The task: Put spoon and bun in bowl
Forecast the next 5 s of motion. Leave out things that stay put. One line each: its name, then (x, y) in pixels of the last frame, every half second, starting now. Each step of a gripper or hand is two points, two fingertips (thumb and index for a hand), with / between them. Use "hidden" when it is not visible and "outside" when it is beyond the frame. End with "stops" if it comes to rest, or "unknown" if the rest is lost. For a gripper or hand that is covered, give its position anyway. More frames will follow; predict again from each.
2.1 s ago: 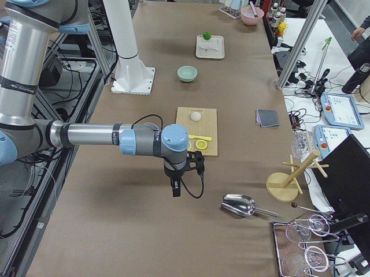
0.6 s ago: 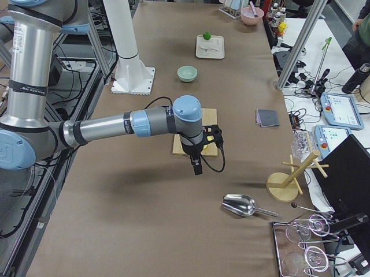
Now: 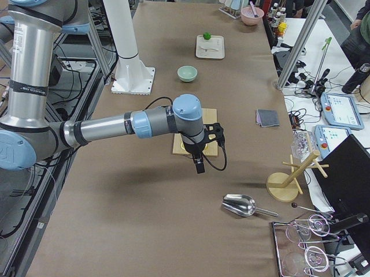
hand on the left: (354, 28)/(351, 29) outside outside outside (346, 21)/(344, 22) (342, 21)/(339, 22) (338, 21)/(335, 22) (338, 22)/(334, 23) (339, 24)/(335, 24) (340, 25)/(336, 25) (341, 26)/(337, 27)
robot's left gripper: outside (216, 6)/(213, 9) (216, 23)/(213, 27) (215, 35)/(213, 40) (214, 42)/(212, 47) (213, 45)/(212, 48) (213, 46)/(212, 48) (213, 47)/(212, 49) (213, 48)/(212, 50) (213, 48)/(212, 48) (213, 46)/(213, 46)
robot's right gripper: (196, 153)/(201, 171) (204, 140)/(205, 157) (209, 128)/(208, 143) (208, 121)/(206, 135) (207, 120)/(205, 133) stops

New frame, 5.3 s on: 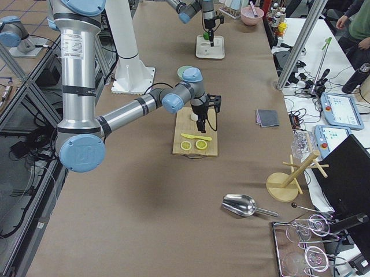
white spoon: (209, 46) (195, 58) (187, 68) (190, 70) (194, 72) stops
white bun: (196, 116) (196, 116) (196, 116) (196, 116) (196, 116) (196, 116) (196, 116) (196, 116) (196, 116) (197, 112) (196, 104)
hand on the left: (342, 27)/(338, 28) (343, 26)/(340, 27) (345, 26)/(341, 27) (345, 26)/(341, 27) (345, 26)/(342, 27) (342, 27)/(338, 28) (337, 27)/(334, 29) (337, 29)/(333, 30) (339, 31)/(335, 32) (337, 33)/(333, 34) (336, 35)/(332, 36)
hand on the right: (359, 45)/(360, 48) (354, 50)/(355, 54) (351, 53)/(351, 57) outside outside outside outside outside outside outside outside
robot's left gripper: (210, 50)/(210, 50) (196, 64)/(196, 64) (190, 69)/(190, 69) (190, 69)/(190, 69) (193, 65)/(193, 67) (203, 51)/(202, 56) (214, 33)/(211, 39) (215, 28)/(212, 34) stops
robot's right gripper: (206, 120)/(204, 133) (205, 119)/(203, 132) (205, 118)/(203, 131) (205, 118)/(203, 130) (205, 115)/(203, 127) (204, 109)/(201, 122) (197, 104)/(194, 115) (194, 110)/(192, 118) (194, 113)/(193, 119) (194, 114)/(194, 115) (197, 103)/(197, 104)

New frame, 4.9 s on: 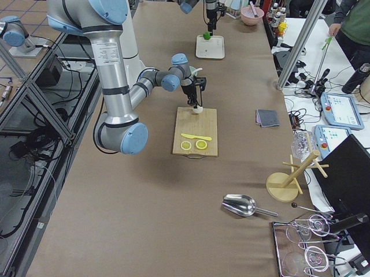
white bun: (198, 109) (192, 89) (187, 75) (186, 75) (185, 76) hidden hidden hidden (185, 76) stops
hand on the left: (335, 35)/(331, 36) (342, 35)/(338, 35) (348, 31)/(345, 32) (352, 23)/(349, 23) (355, 17)/(352, 18) outside outside outside (347, 32)/(342, 33) (346, 33)/(340, 33) (345, 33)/(339, 33)
robot's left gripper: (215, 29)/(212, 35) (215, 29)/(212, 35) (215, 29)/(211, 35) (215, 30)/(212, 36) (215, 30)/(212, 36) (213, 28)/(210, 35) (214, 16)/(210, 23) outside/(211, 4) outside stops
robot's right gripper: (196, 107)/(196, 108) (196, 87)/(195, 88) (188, 70)/(188, 70) (186, 65)/(186, 66) (193, 60)/(190, 68) (213, 67)/(210, 76) (226, 95)/(227, 106) (217, 131)/(220, 146) (191, 170)/(193, 190) (176, 183)/(175, 204) (175, 182)/(173, 203)

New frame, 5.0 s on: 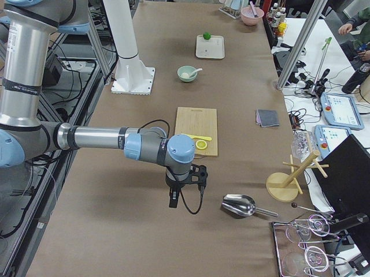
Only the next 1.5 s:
hand on the left: (345, 33)/(339, 33) (338, 36)/(333, 38) (331, 40)/(326, 44) (325, 43)/(321, 48)
hand on the right: (359, 54)/(361, 58) (353, 49)/(353, 53) (346, 43)/(345, 48) (341, 39)/(339, 44)

